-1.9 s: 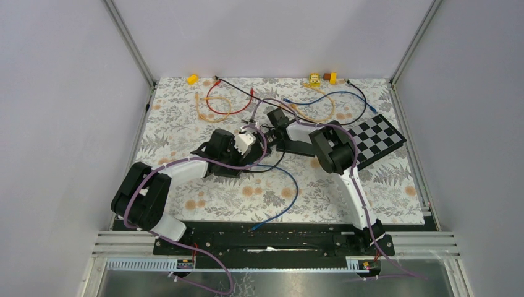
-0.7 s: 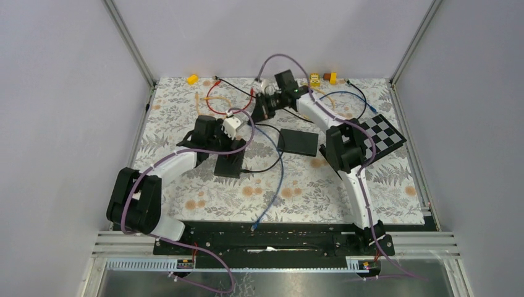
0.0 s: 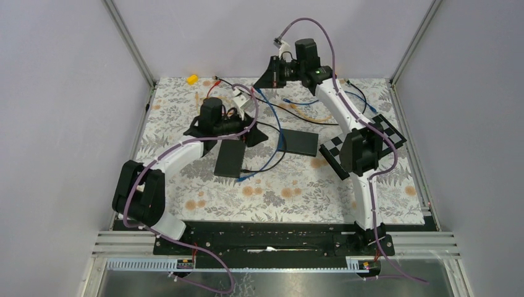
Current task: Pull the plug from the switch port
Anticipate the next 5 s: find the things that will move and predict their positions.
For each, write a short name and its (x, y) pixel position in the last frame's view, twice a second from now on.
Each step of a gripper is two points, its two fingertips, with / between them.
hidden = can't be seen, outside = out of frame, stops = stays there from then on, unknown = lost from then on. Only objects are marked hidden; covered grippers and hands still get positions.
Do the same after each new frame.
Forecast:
blue network cable: (269, 139) (283, 113) (286, 107) (285, 107) (285, 107) (273, 101) (257, 92) (249, 96) (246, 102) stops
robot's left gripper: (259, 124)/(269, 137) (287, 126)/(292, 135) (291, 129)/(296, 142) (303, 118)/(308, 133) (304, 127)/(305, 128) (270, 111)/(270, 112) (245, 96)/(245, 96) (238, 105)/(238, 105) (236, 98)/(239, 111) (230, 100)/(238, 118) (205, 103)/(224, 116)
robot's right gripper: (255, 86)/(255, 86) (266, 69)/(266, 69) (271, 70)/(271, 70) (270, 75)/(270, 75) (272, 75)/(272, 75) (284, 74)/(287, 74) (293, 81)/(302, 82) (305, 97)/(314, 100) (308, 100)/(317, 101) (307, 107)/(316, 109) (303, 124)/(313, 123)

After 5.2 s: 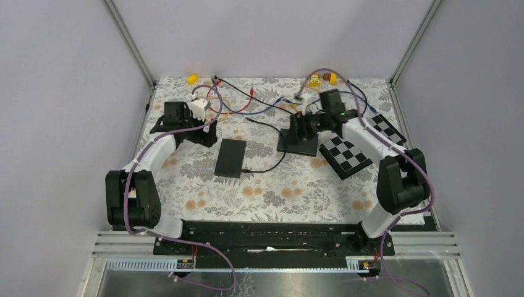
robot's left gripper: (199, 132)/(217, 139) (204, 155)/(217, 168) (209, 164)/(218, 179) (214, 167)/(222, 178) (220, 165)/(228, 174) (222, 165)/(230, 173) (223, 165)/(232, 173) (224, 165)/(233, 173) (224, 165)/(233, 173) (224, 165)/(233, 173) (223, 166)/(234, 177)
robot's right gripper: (283, 143)/(292, 137) (253, 166)/(259, 160) (248, 169)/(253, 166) (246, 169)/(251, 168) (244, 169)/(247, 169) (245, 169)/(248, 168) (246, 167)/(248, 168) stops

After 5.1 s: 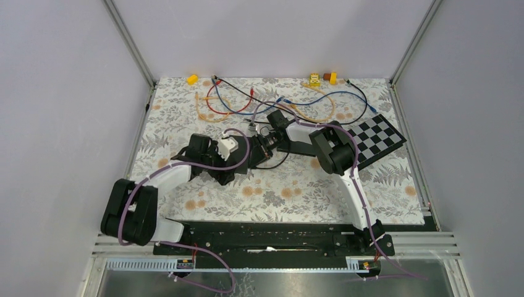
robot's left gripper: (222, 164)/(234, 178) (225, 156)/(237, 173) (238, 162)/(248, 180) (237, 155)/(248, 172) stops

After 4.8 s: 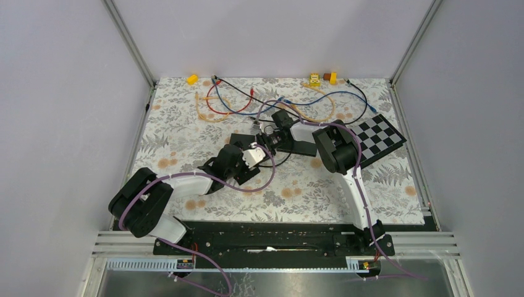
short black network cable: (276, 144) (276, 144) (277, 143) (278, 143) (278, 143) (279, 143) (280, 142) (281, 139) (283, 137) (286, 129) (299, 108)
robot's left gripper: (237, 154)/(248, 172) (237, 152)/(249, 170) (238, 153)/(250, 169) (237, 152)/(249, 168) (239, 150)/(251, 167) (241, 149)/(253, 165) (240, 150)/(252, 165) (238, 151)/(250, 165) (235, 149)/(249, 167) (231, 139)/(246, 157) (219, 135)/(236, 152)
robot's right gripper: (252, 165)/(253, 165) (252, 164)/(253, 165) (253, 163)/(254, 163) (253, 162)/(254, 162) (253, 162)/(254, 163) (253, 162)/(254, 163) (253, 162)/(254, 162) (254, 163)/(255, 163) (256, 160)/(256, 160) (253, 134)/(253, 134) (260, 98)/(261, 97)

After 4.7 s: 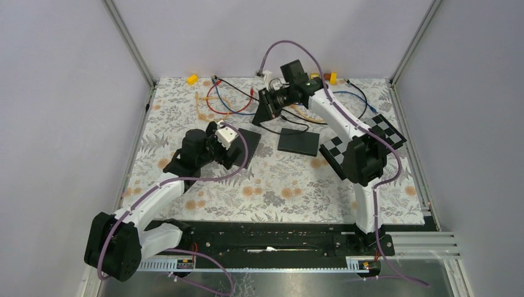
short black network cable: (288, 124) (308, 94) (315, 109) stops
black network switch: (298, 142) (298, 142) (298, 142) (298, 142) (298, 142) (298, 142) (298, 142) (298, 142) (293, 145) (285, 149) (284, 150)
robot's left gripper: (224, 136)/(240, 153) (219, 135)/(236, 151) (219, 137)/(236, 153) (221, 142)/(237, 158) (219, 143)/(236, 157) (225, 137)/(242, 149) (234, 128)/(251, 137) (237, 128)/(254, 134) (236, 125)/(253, 126) (225, 131)/(240, 130) (231, 143)/(240, 142)
robot's right gripper: (253, 123)/(254, 122) (272, 82)/(273, 81) (280, 103)/(281, 102) (282, 107)/(285, 105) (280, 97)/(296, 92) (290, 117)/(305, 109) (309, 136)/(324, 127) (311, 141)/(323, 137) (305, 142)/(314, 139) (293, 148)/(301, 143) (296, 151)/(305, 144)

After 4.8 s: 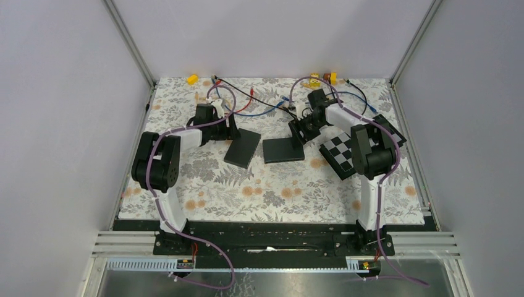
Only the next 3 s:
robot's left gripper: (227, 135)/(240, 134) (235, 148)/(239, 148) (237, 162)/(239, 162) (232, 168)/(236, 170) (217, 136)/(234, 145) (193, 125)/(216, 134) (179, 132)/(205, 138)
robot's right gripper: (294, 148)/(303, 142) (300, 150)/(311, 144) (303, 147)/(315, 140) (305, 140)/(317, 133) (314, 144)/(331, 134) (334, 147)/(357, 139) (338, 146)/(363, 139)

